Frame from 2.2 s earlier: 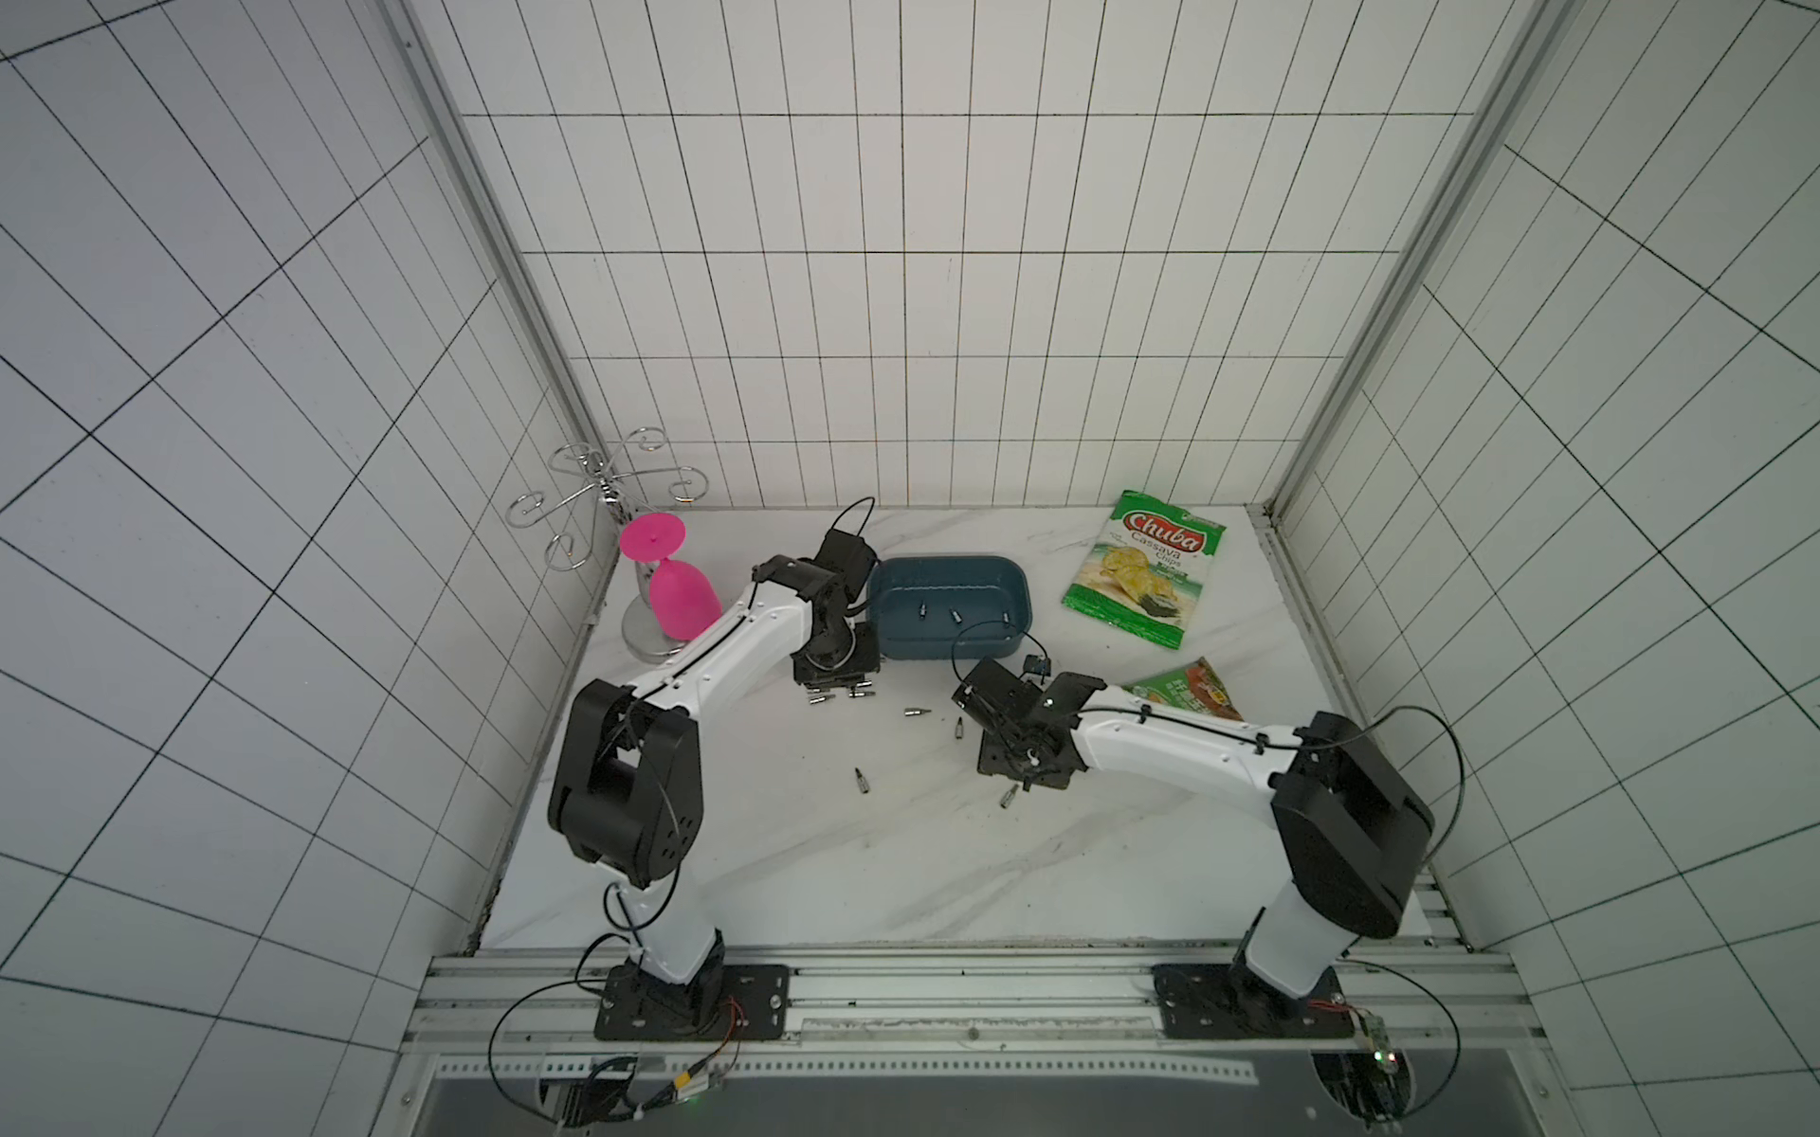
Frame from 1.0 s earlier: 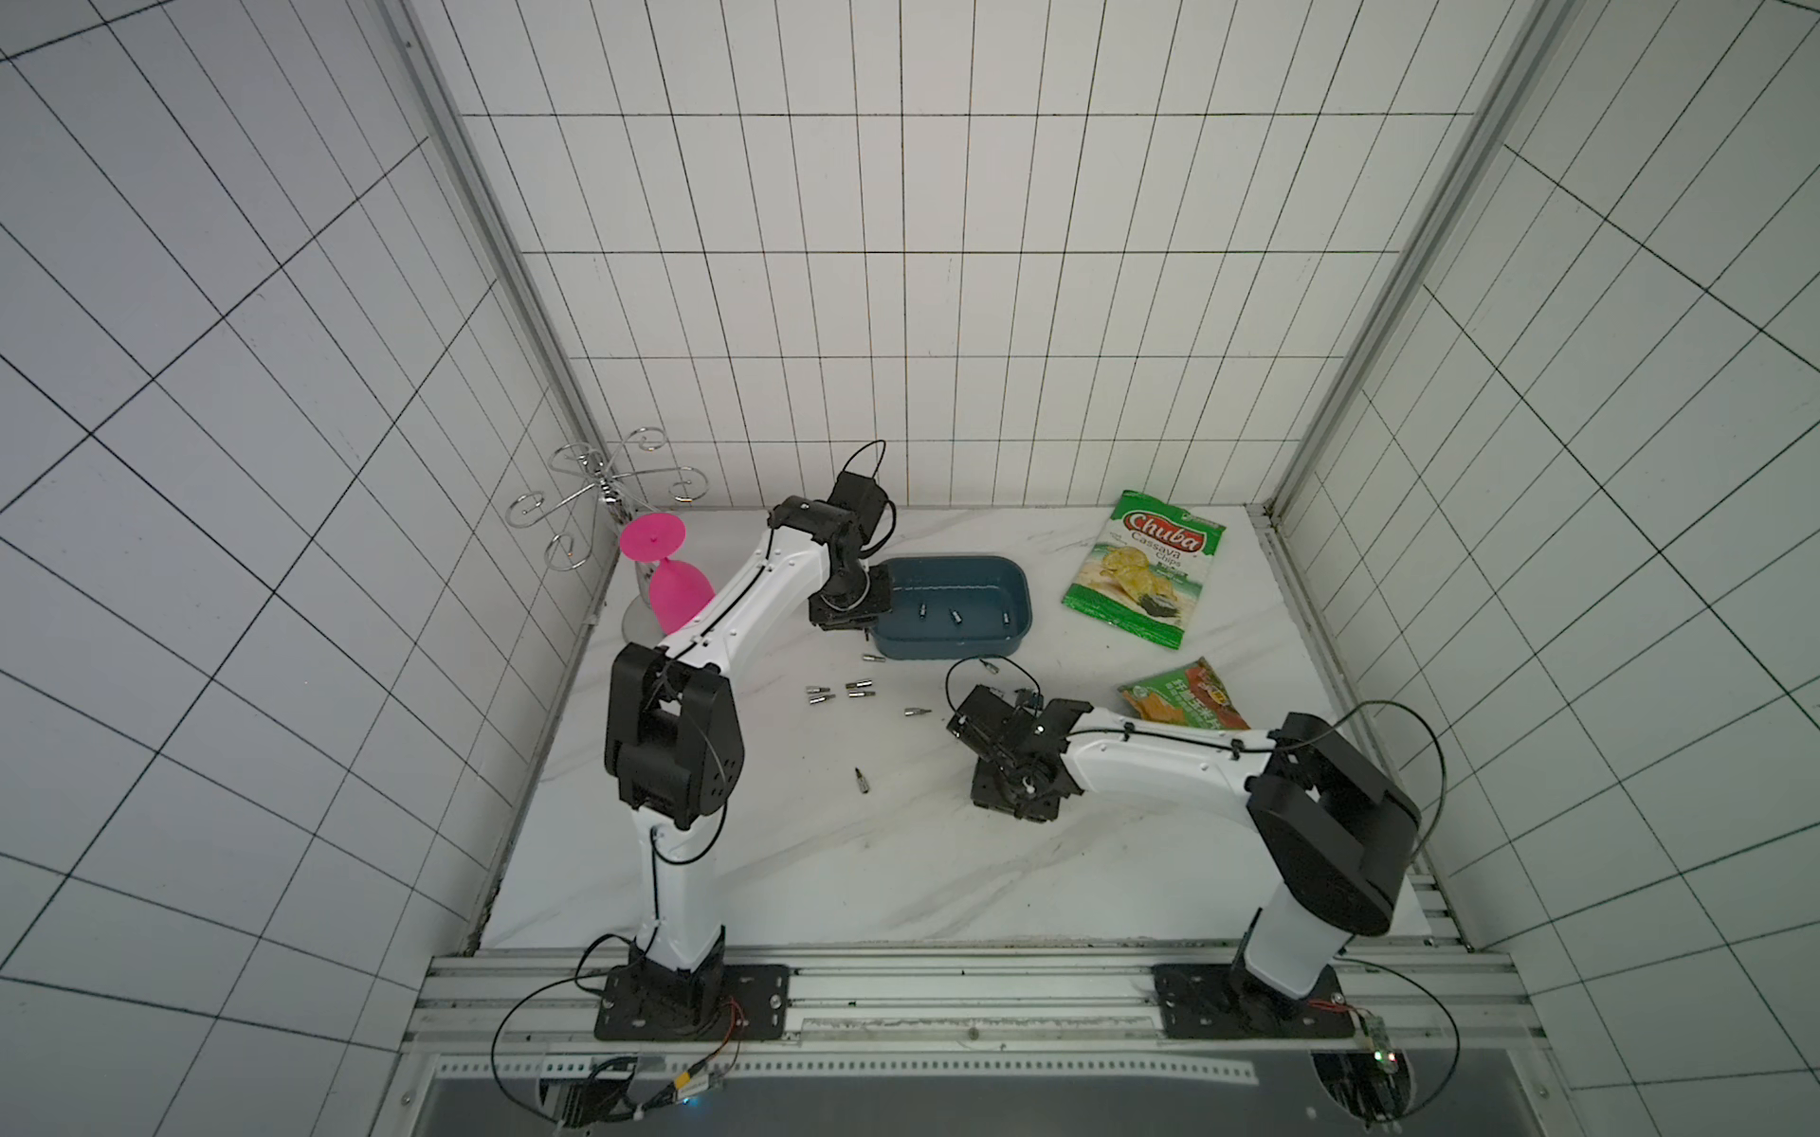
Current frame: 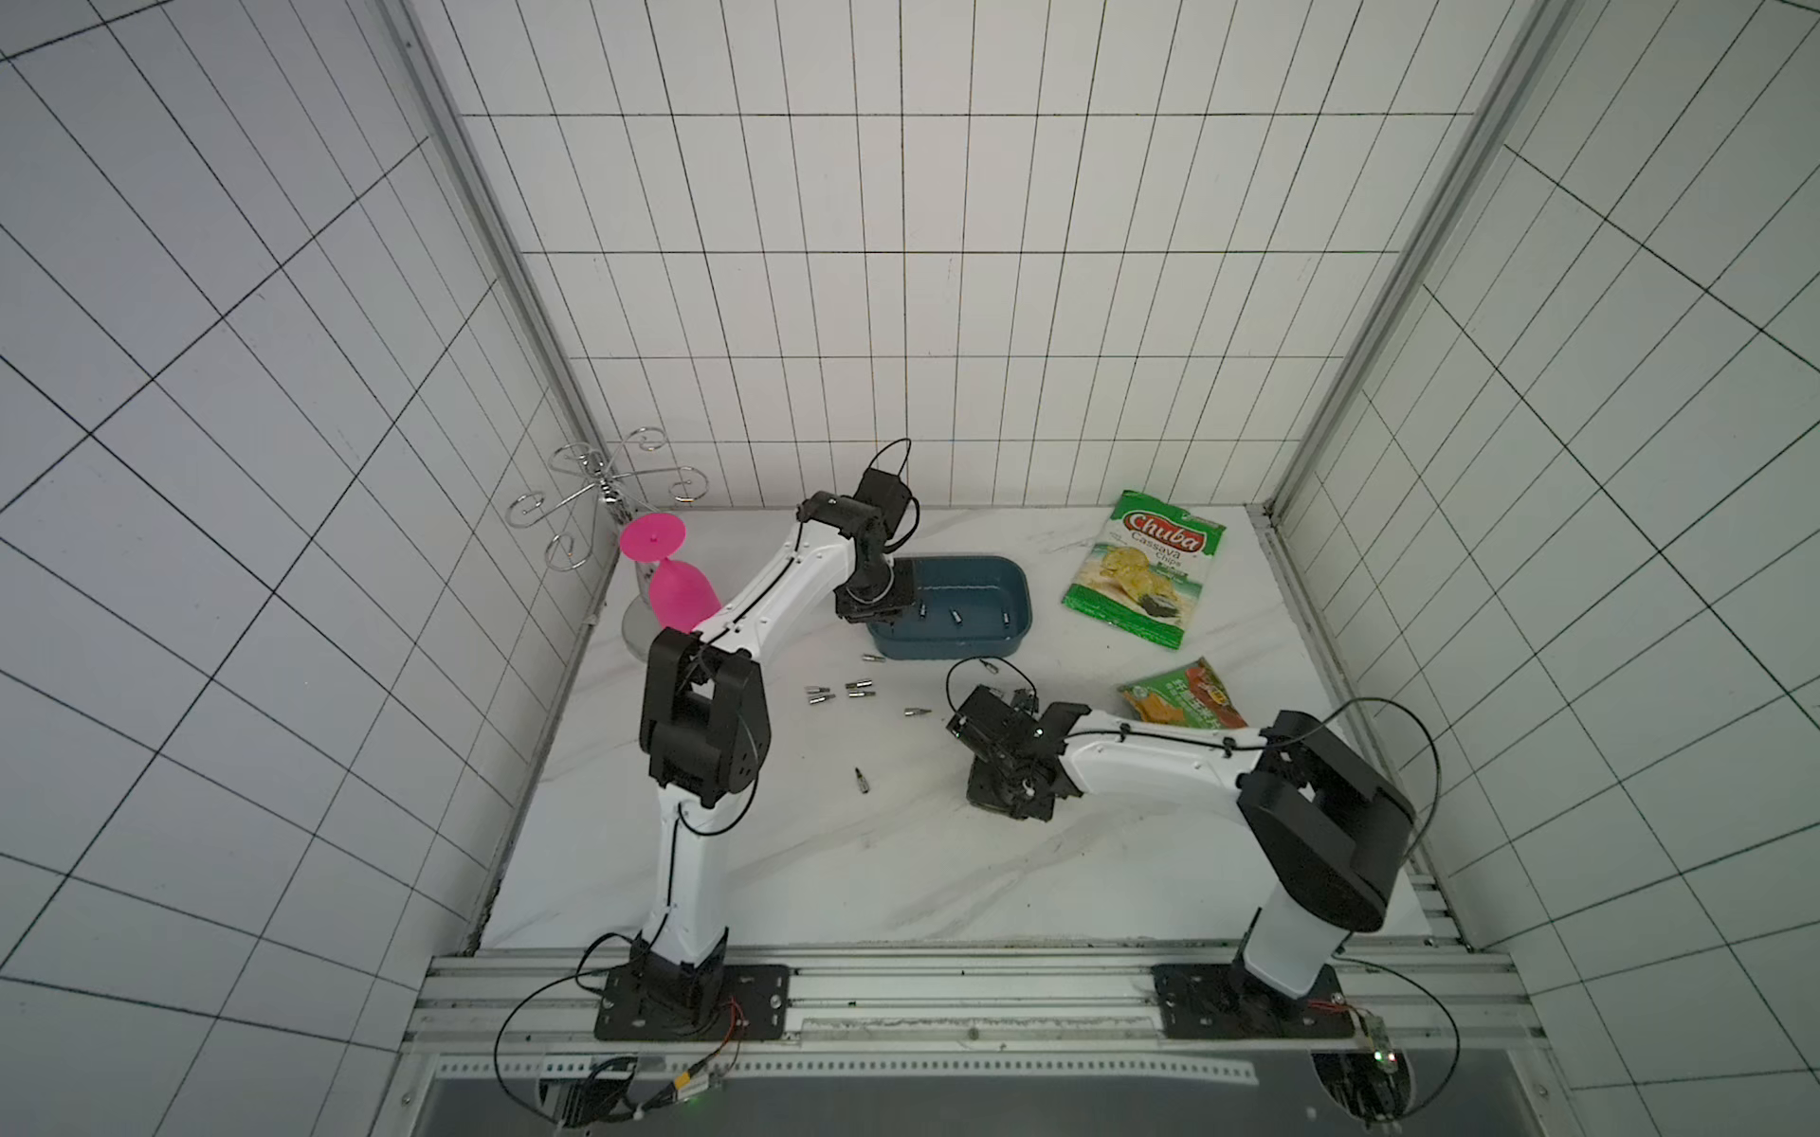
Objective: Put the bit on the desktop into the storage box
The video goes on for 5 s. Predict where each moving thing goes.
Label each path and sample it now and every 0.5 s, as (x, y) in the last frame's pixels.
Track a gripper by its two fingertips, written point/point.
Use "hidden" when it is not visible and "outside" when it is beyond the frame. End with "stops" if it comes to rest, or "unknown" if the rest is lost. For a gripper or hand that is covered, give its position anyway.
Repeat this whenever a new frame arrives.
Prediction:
robot's left gripper: (891, 618)/(897, 618) (911, 611)/(917, 610) (934, 593)/(939, 592) (936, 611)/(941, 610) (935, 613)/(941, 612) (928, 609)/(942, 604) (862, 558)/(880, 550) (830, 673)/(851, 665) (841, 718)/(864, 712) (837, 741)/(862, 736) (844, 773)/(870, 768)
robot's right gripper: (991, 800)/(999, 802) (1006, 800)/(1014, 802) (1044, 729)/(1052, 731) (1067, 675)/(1075, 677) (1057, 640)/(1065, 642) (1055, 647)/(1062, 649) (1020, 606)/(1027, 607) (986, 591)/(993, 590) (982, 616)/(988, 615) stops

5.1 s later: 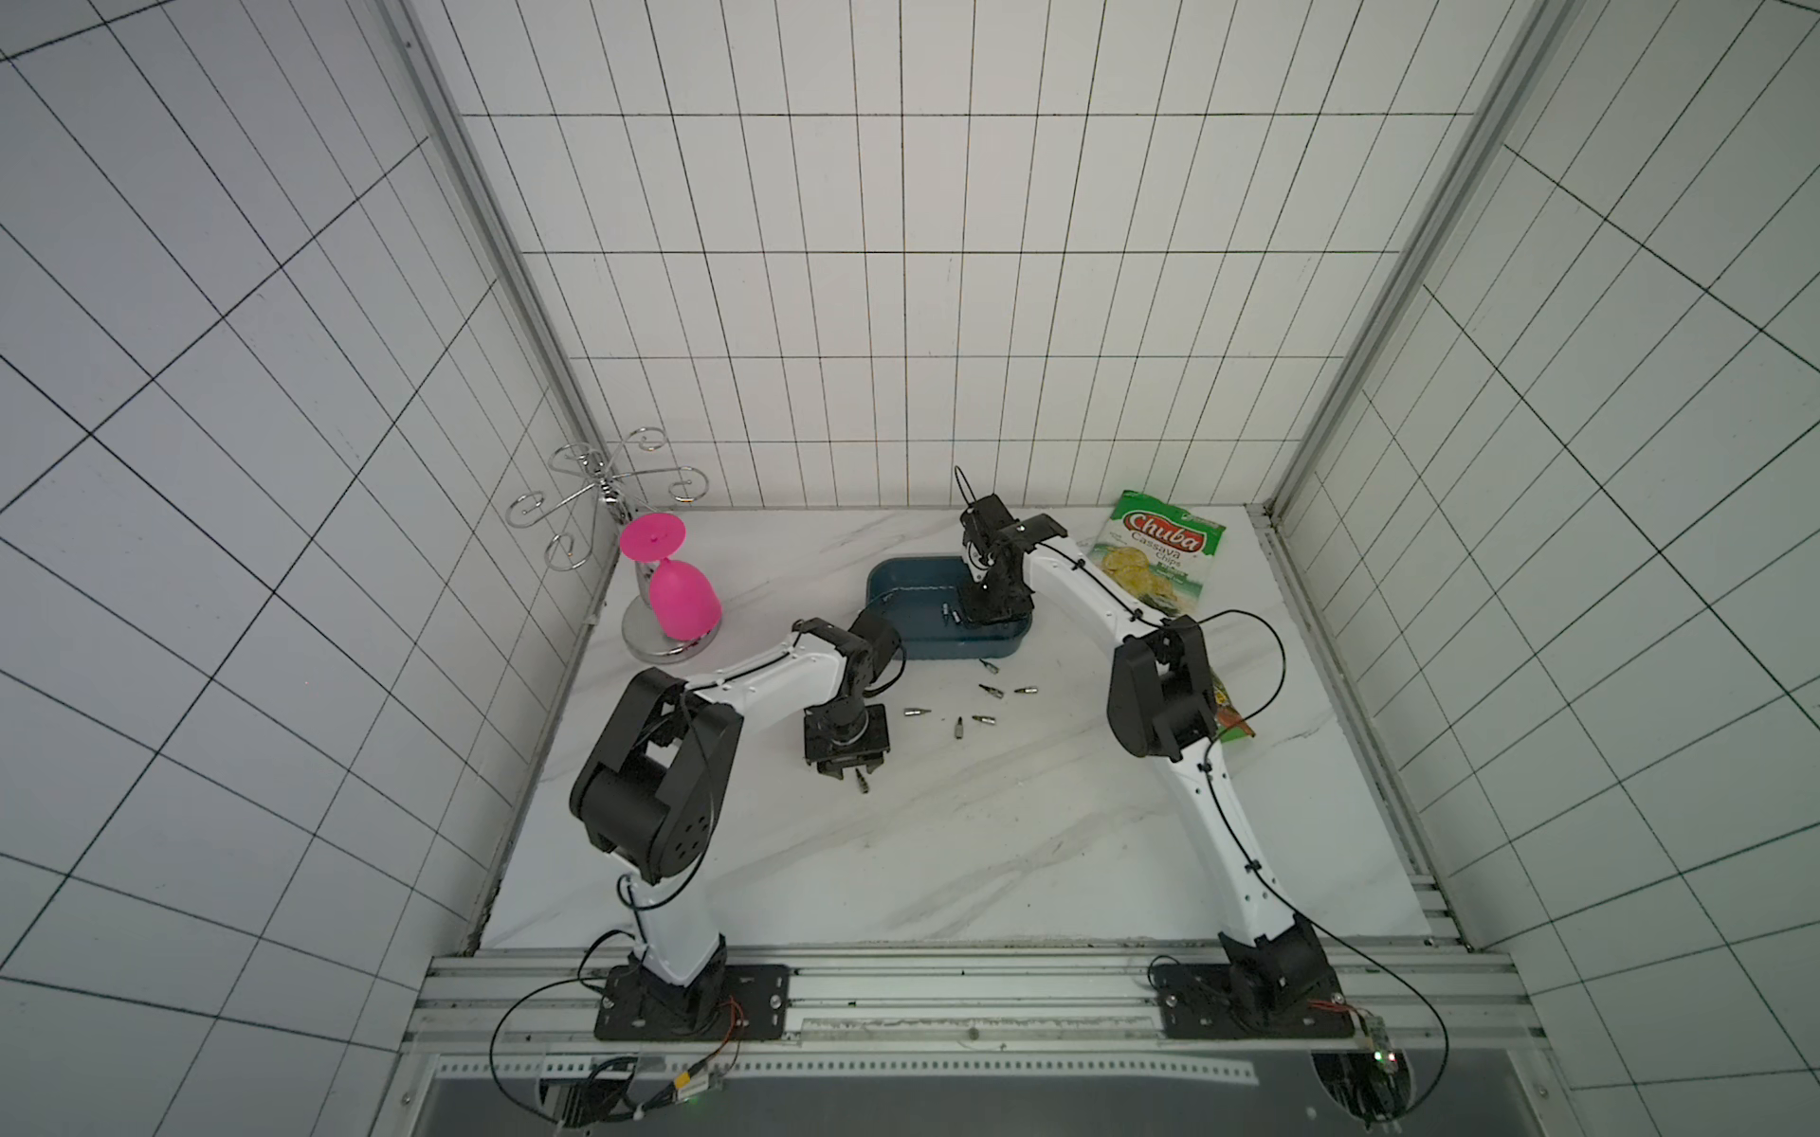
silver metal bit: (862, 779) (862, 779) (862, 779) (879, 742) (896, 631) hidden hidden hidden hidden hidden (947, 614)
robot's left gripper: (843, 775)/(869, 771) (846, 785)/(870, 782) (860, 790)/(866, 790) (875, 746)/(881, 745) (900, 630)/(906, 629) (915, 610)/(920, 609) (919, 610)/(924, 609) (922, 613)/(927, 612) (921, 615)/(936, 611) (902, 568)/(921, 562) (839, 627)/(859, 619)
robot's right gripper: (969, 622)/(996, 618) (970, 621)/(999, 617) (977, 586)/(1008, 581) (1015, 617)/(1051, 609) (1039, 678)/(1078, 672) (1026, 687)/(1063, 680) (985, 717)/(1016, 704) (983, 733)/(1009, 721) (976, 725)/(999, 712) (976, 725)/(992, 716) (981, 726)/(986, 724)

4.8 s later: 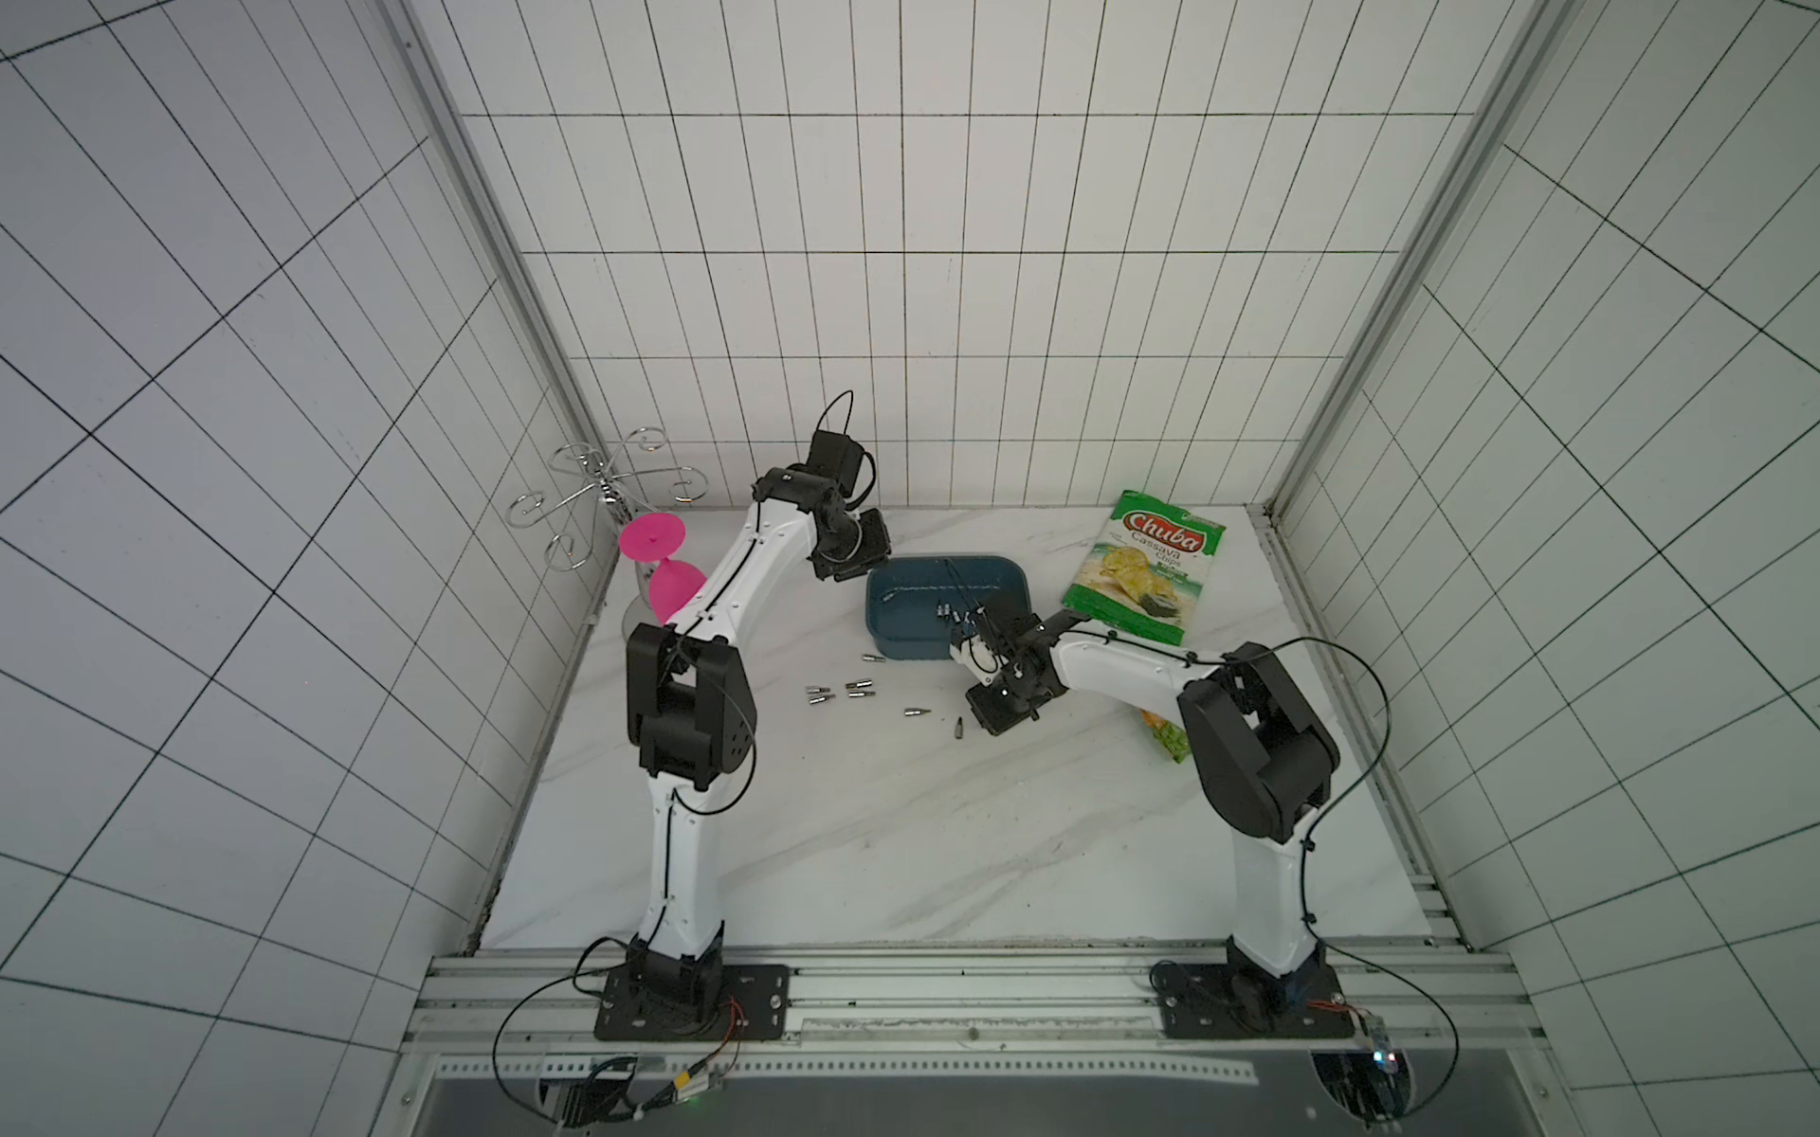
silver metal bit: (819, 691) (819, 691) (819, 691) (819, 691) (819, 691) (819, 691) (819, 691) (819, 691) (818, 681) (840, 634) (911, 613)
robot's left gripper: (868, 571)/(887, 563) (817, 664)/(839, 657) (787, 682)/(813, 673) (795, 685)/(820, 674) (796, 685)/(821, 675) (803, 688)/(827, 679) (807, 697)/(830, 688) (812, 690)/(825, 685) (816, 686)/(822, 684) (839, 612)/(844, 610) (919, 612)/(924, 611)
robot's right gripper: (980, 725)/(989, 720) (990, 730)/(995, 727) (982, 631)/(987, 629) (979, 618)/(984, 616) (970, 623)/(975, 621) (972, 632)/(977, 630) (968, 633)/(982, 627) (966, 640)/(994, 628) (975, 600)/(1010, 586) (1004, 674)/(1043, 662) (997, 688)/(1036, 680)

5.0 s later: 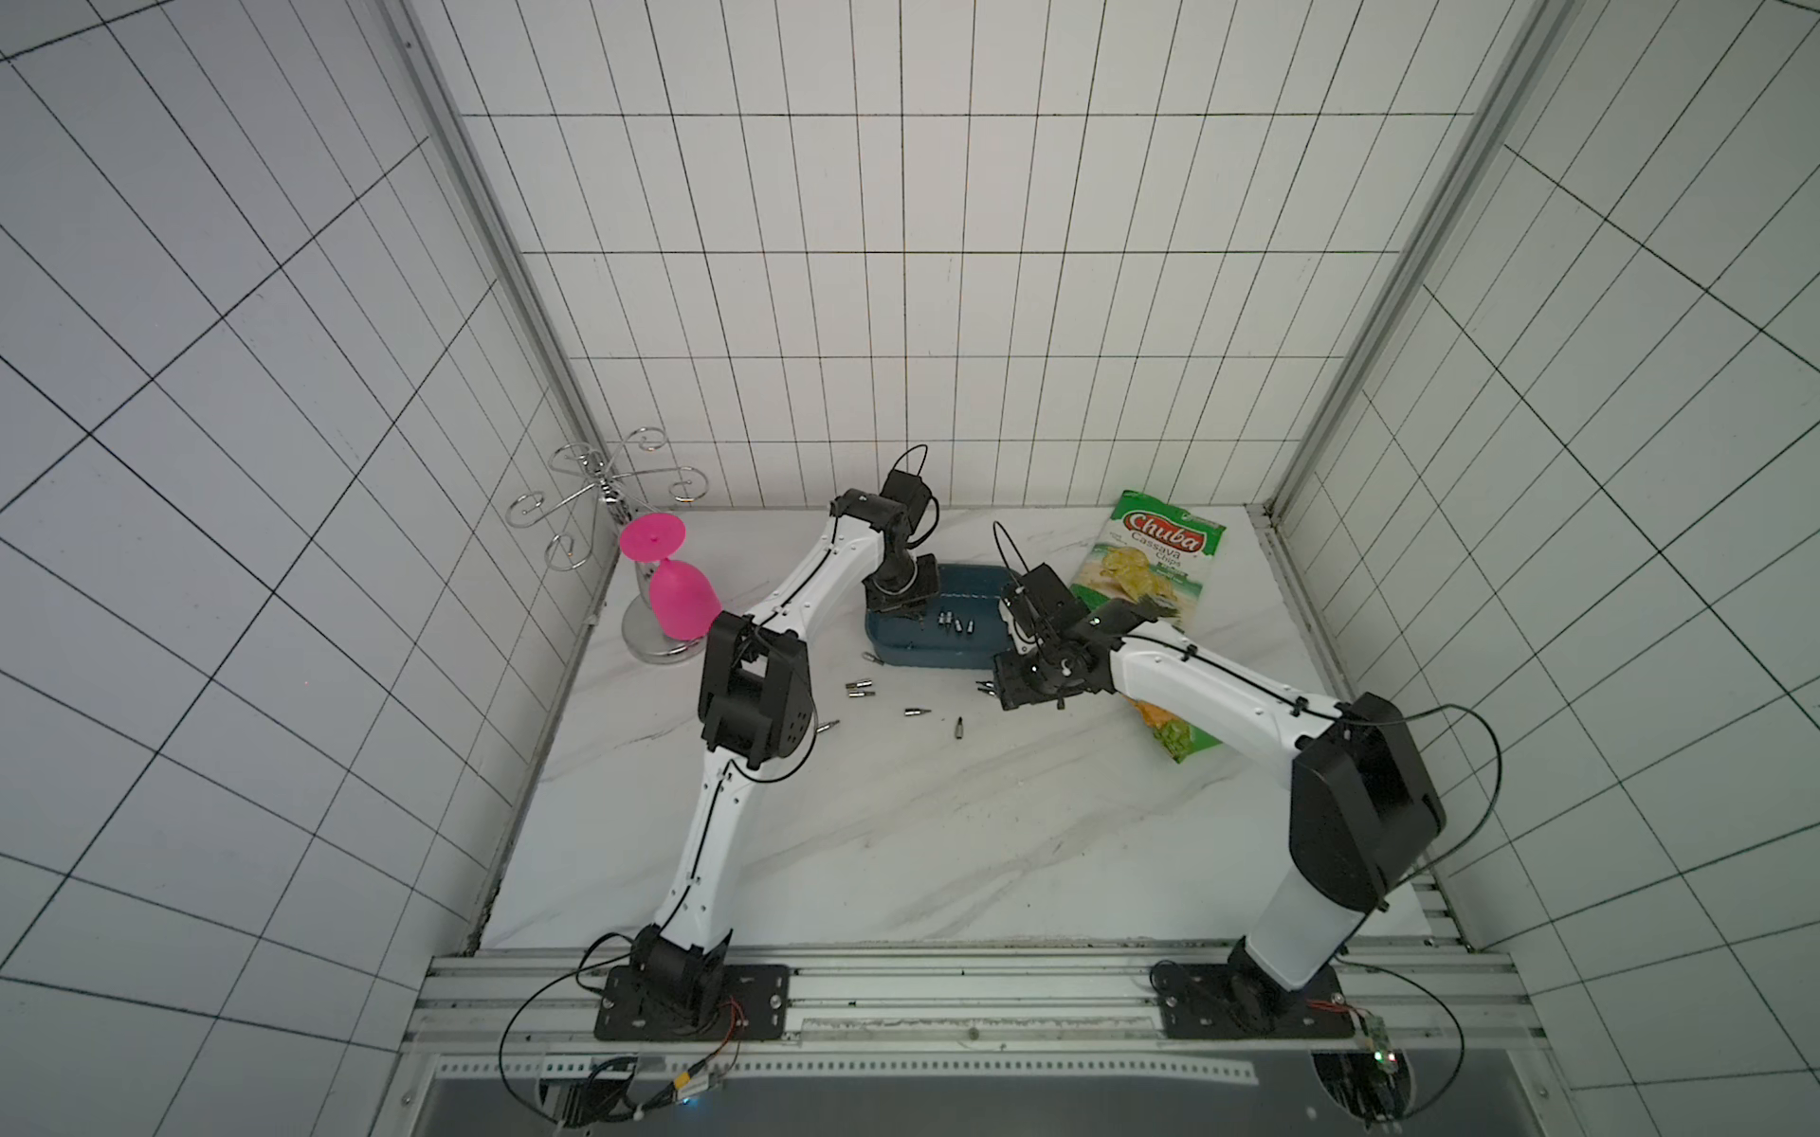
robot's left gripper: (920, 614)/(925, 613) (924, 626)/(929, 624) (925, 629)/(930, 628) (921, 629)/(937, 625) (900, 584)/(919, 577) (837, 621)/(857, 614) (814, 659)/(836, 652) (802, 701)/(825, 694) (798, 707)/(825, 699) (785, 716)/(816, 705) (788, 722)/(819, 712)
robot's right gripper: (997, 689)/(1036, 681) (974, 708)/(1012, 701) (966, 722)/(1002, 715) (957, 726)/(992, 719) (950, 728)/(979, 721) (952, 732)/(972, 727) (953, 734)/(965, 732) (959, 735)/(965, 734) (965, 649)/(971, 648) (979, 607)/(985, 606) (983, 620)/(989, 619)

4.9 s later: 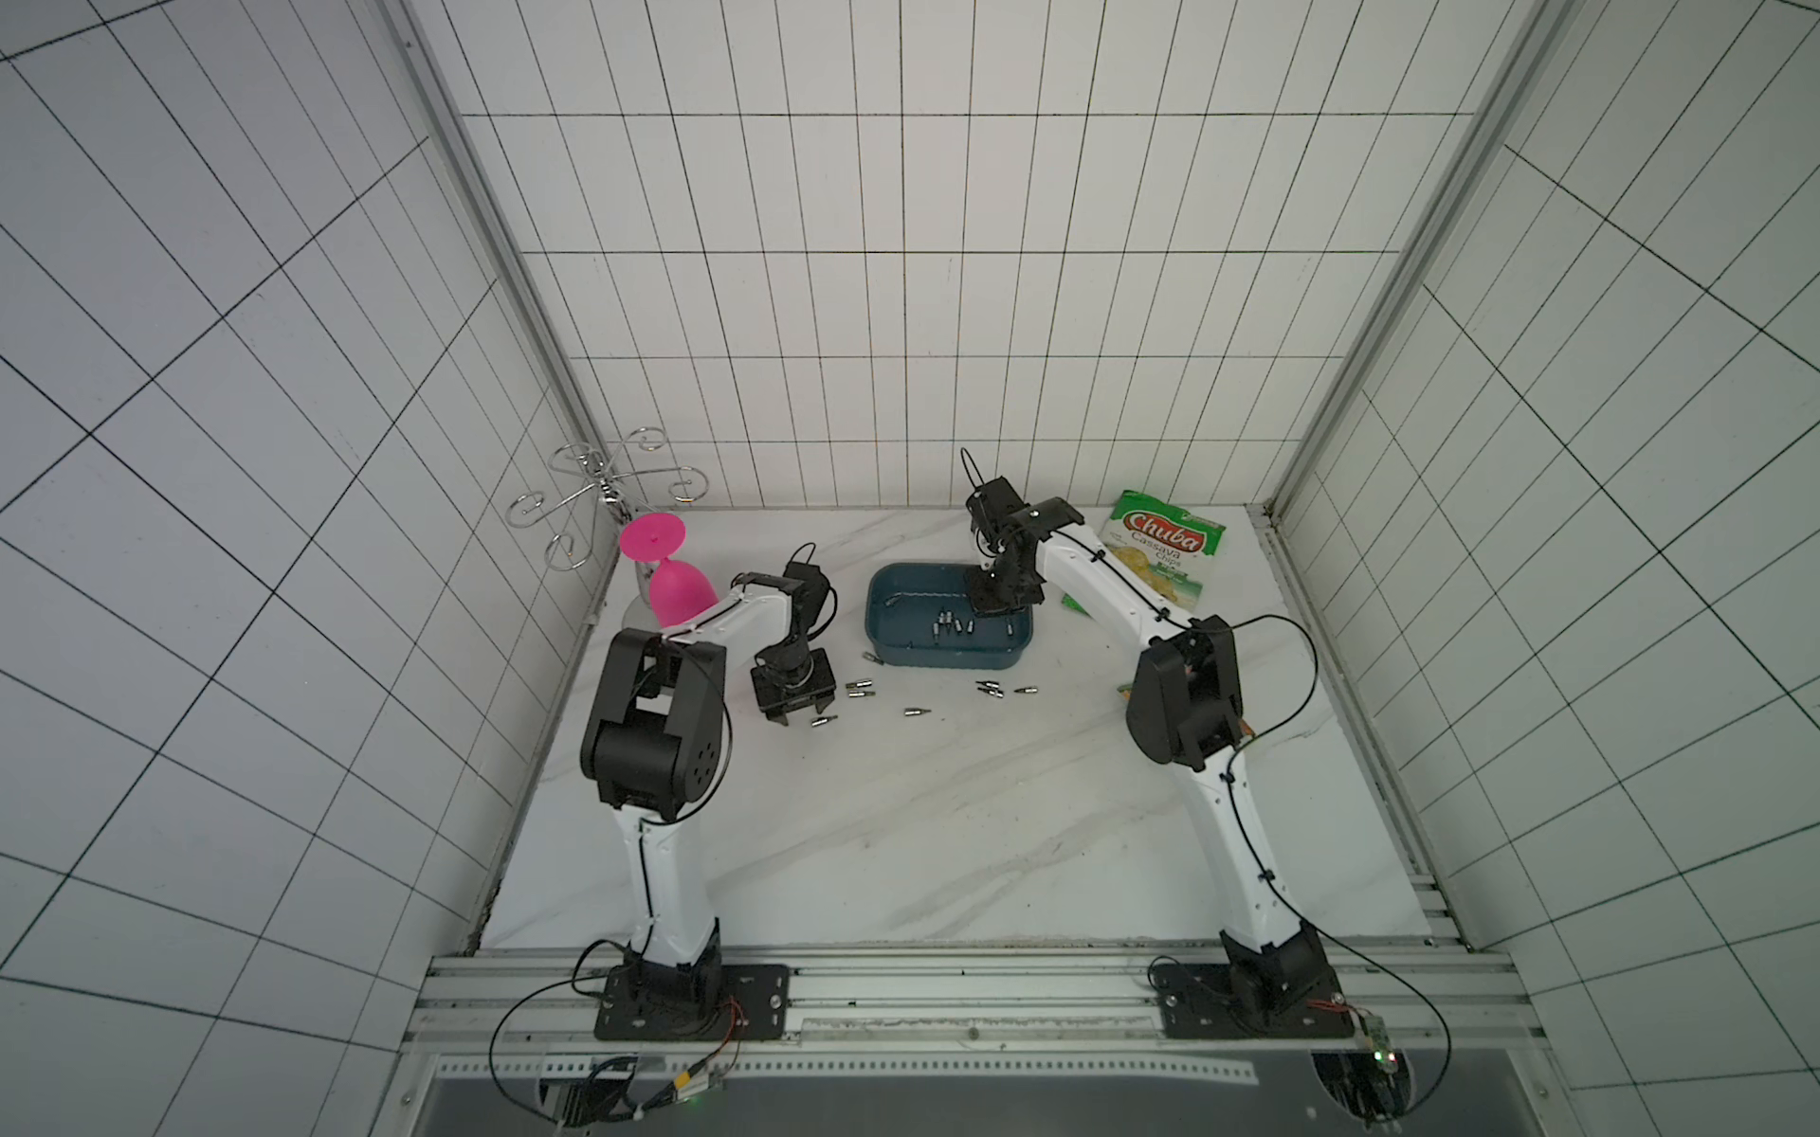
silver metal bit: (825, 722) (825, 724) (822, 728) (820, 730) (817, 734) (818, 736) (834, 682) (853, 638) (870, 611) (873, 611) (890, 597)
robot's left gripper: (787, 722)/(818, 712) (795, 727)/(826, 718) (803, 737)/(835, 728) (808, 742)/(833, 735) (805, 735)/(826, 729) (815, 731)/(821, 730) (830, 690)/(836, 688) (853, 622)/(859, 620) (868, 603)/(874, 601) (873, 606)/(879, 604) (892, 590)/(897, 588)
robot's right gripper: (983, 612)/(989, 612) (979, 629)/(990, 627) (972, 622)/(998, 618) (978, 611)/(1006, 607) (993, 603)/(1022, 597) (1017, 617)/(1049, 611) (1035, 682)/(1073, 677) (1008, 688)/(1043, 681) (1003, 685)/(1036, 679) (1003, 696)/(1033, 690) (1013, 699)/(1039, 693)

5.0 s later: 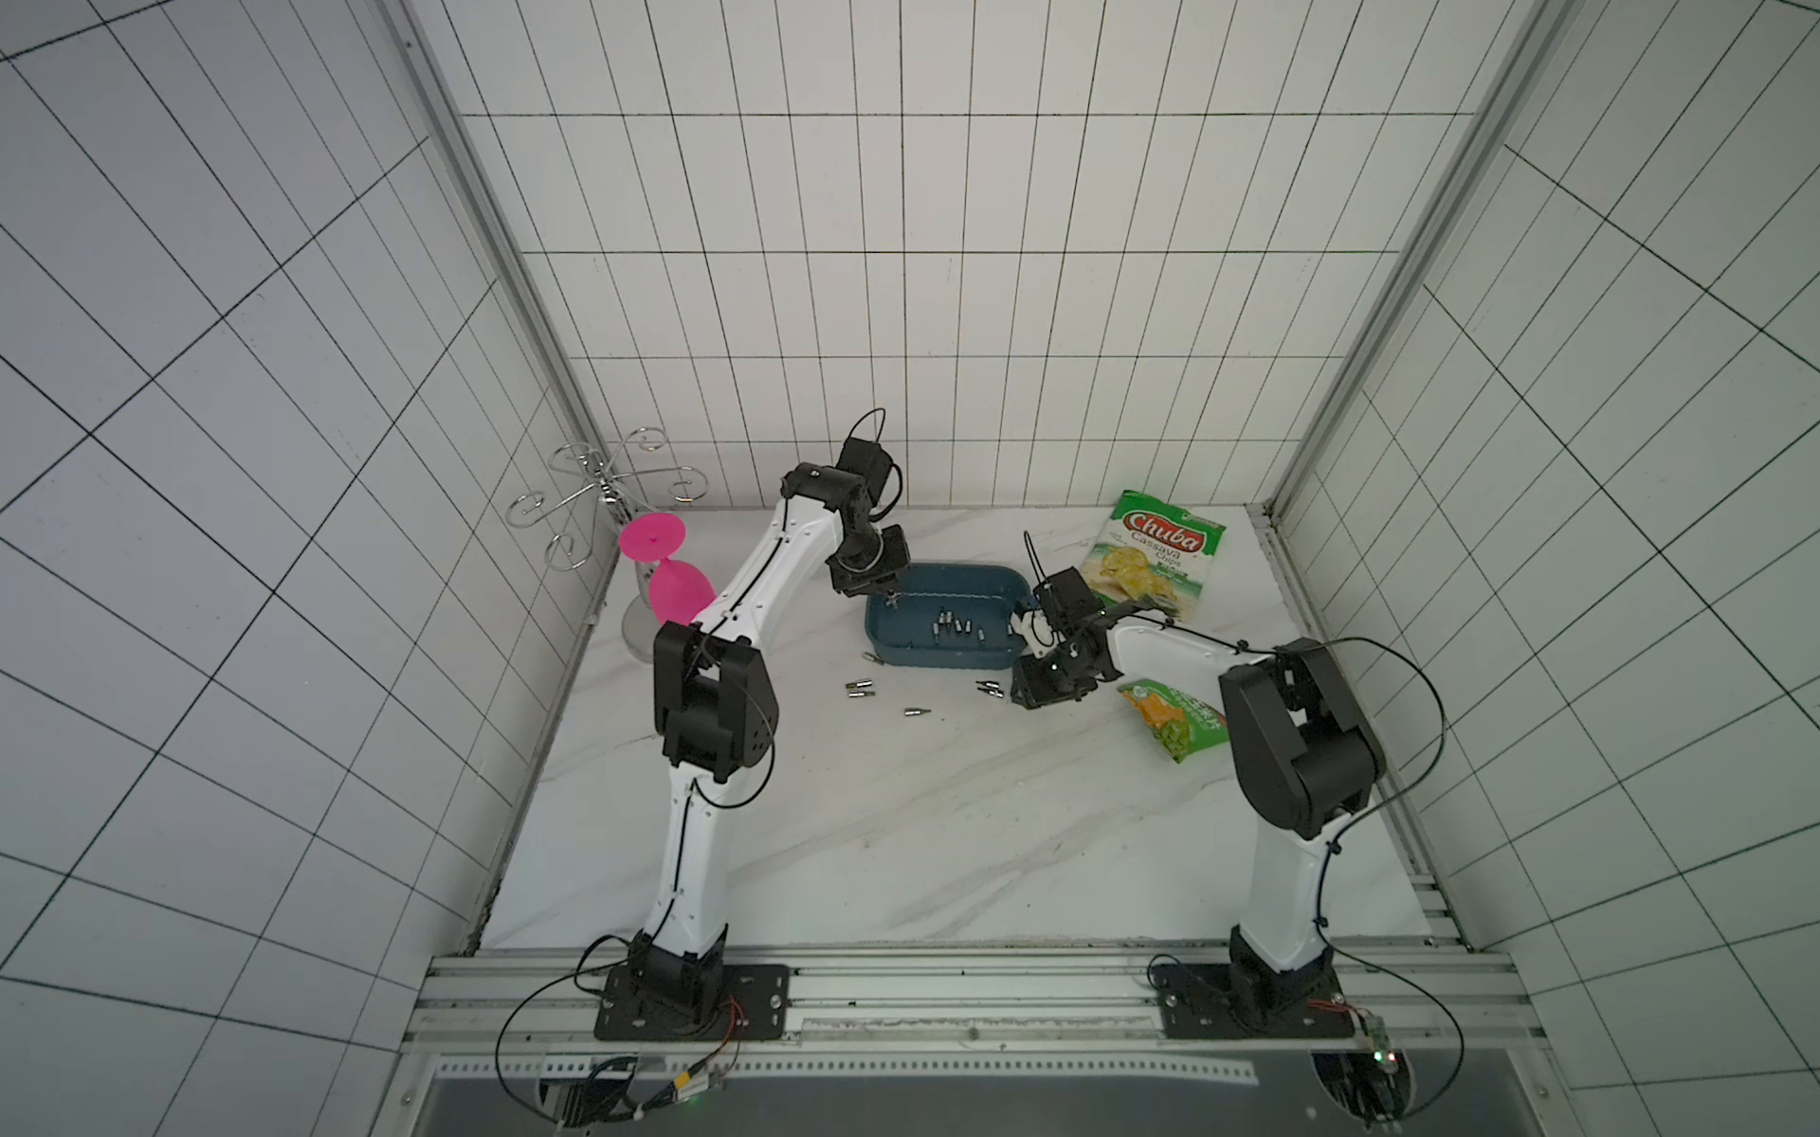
silver metal bit: (890, 597) (904, 604) (917, 613) (927, 625) stops
robot's left gripper: (891, 590)/(897, 588) (907, 587)/(913, 585) (914, 607)/(920, 605) (925, 623)/(931, 622) (922, 630)/(928, 629) (918, 632)/(935, 628) (913, 577)/(936, 571) (830, 640)/(854, 631) (819, 677)/(844, 669) (824, 689)/(848, 682) (831, 699)/(855, 692)
robot's right gripper: (1013, 699)/(1039, 693) (1016, 697)/(1040, 691) (1011, 691)/(1028, 686) (1011, 695)/(1020, 692) (1012, 695)/(1019, 693) (1016, 700)/(1022, 698) (1041, 679)/(1047, 677) (1007, 606)/(1012, 604) (990, 612)/(995, 610) stops

